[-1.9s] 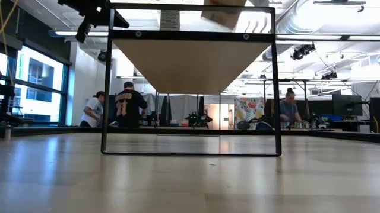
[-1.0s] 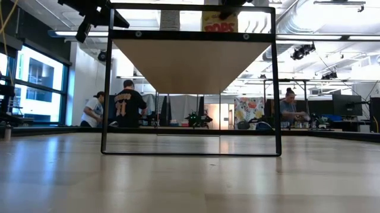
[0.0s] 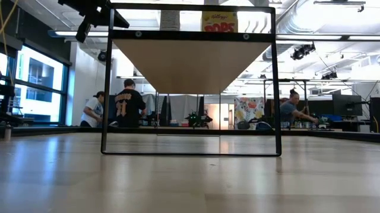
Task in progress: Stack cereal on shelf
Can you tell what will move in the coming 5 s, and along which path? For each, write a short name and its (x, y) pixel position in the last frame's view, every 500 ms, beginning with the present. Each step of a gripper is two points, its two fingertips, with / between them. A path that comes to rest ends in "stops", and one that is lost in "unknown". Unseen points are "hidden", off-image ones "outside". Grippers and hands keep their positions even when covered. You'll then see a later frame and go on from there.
robot's left gripper: (129, 25)/(129, 25) (129, 25)/(129, 25) (129, 25)/(129, 25) (129, 26)/(129, 26) (128, 26)/(128, 26) (129, 26)/(129, 26) (128, 16)/(128, 16) outside outside outside outside
robot's right gripper: outside (244, 10)/(244, 10) (238, 34)/(238, 34) (234, 42)/(234, 42) (231, 41)/(231, 41) (223, 45)/(223, 45) (244, 28)/(244, 28) (248, 20)/(248, 20) (248, 22)/(248, 22) (252, 32)/(252, 32) (256, 39)/(256, 39)

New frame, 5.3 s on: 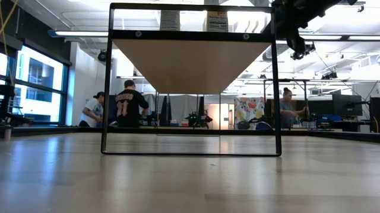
red Froot Loops cereal box: hidden hidden hidden hidden hidden (153, 0) (162, 9) (165, 14) (165, 16) stops
robot's left gripper: outside outside outside outside outside outside outside (172, 0)/outside outside outside outside
robot's right gripper: (257, 40)/(257, 40) (258, 42)/(258, 42) (258, 43)/(258, 43) (258, 44)/(258, 44) (258, 44)/(258, 44) (259, 45)/(259, 45) (259, 46)/(259, 46) (260, 47)/(260, 47) (260, 47)/(260, 47) (258, 52)/(258, 52) (259, 53)/(259, 53)

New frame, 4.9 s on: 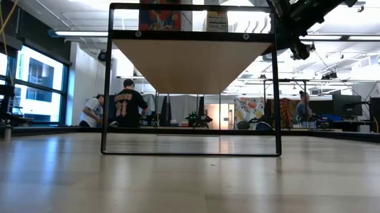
robot's left gripper: outside outside (151, 14)/(151, 14) (158, 26)/(158, 26) outside outside outside stops
robot's right gripper: (259, 53)/(259, 53) (259, 53)/(259, 53) (258, 53)/(258, 53) (258, 53)/(258, 53) (249, 14)/(249, 14) outside outside outside outside outside outside

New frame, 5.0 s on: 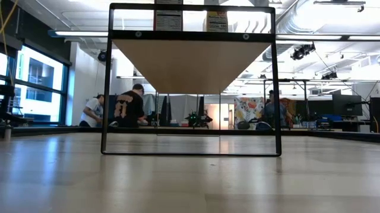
red Froot Loops cereal box: hidden hidden hidden (245, 8) (242, 9) (237, 10) (225, 15) (217, 18) stops
robot's right gripper: outside outside outside outside outside outside/(256, 1) outside/(256, 3) outside outside (261, 24)/(261, 24) (236, 22)/(236, 22)

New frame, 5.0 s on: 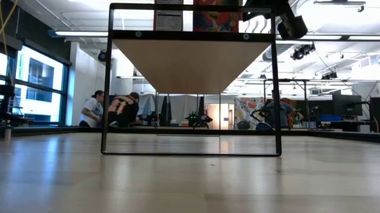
red Froot Loops cereal box: (216, 18) (216, 18) (213, 18) (214, 18) (208, 18) stops
robot's right gripper: (236, 22)/(236, 22) (241, 14)/(241, 14) (238, 1)/(238, 1) outside outside outside outside outside outside outside outside

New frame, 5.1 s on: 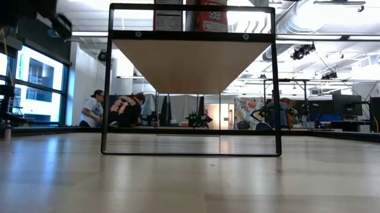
robot's left gripper: outside (86, 6)/(86, 6) (91, 20)/(91, 20) (92, 23)/(92, 23) (92, 25)/(92, 25) (92, 34)/(92, 34) (92, 46)/(92, 46) stops
robot's right gripper: outside outside outside (312, 17)/(312, 17) (316, 41)/(316, 41) (312, 45)/(312, 45) stops

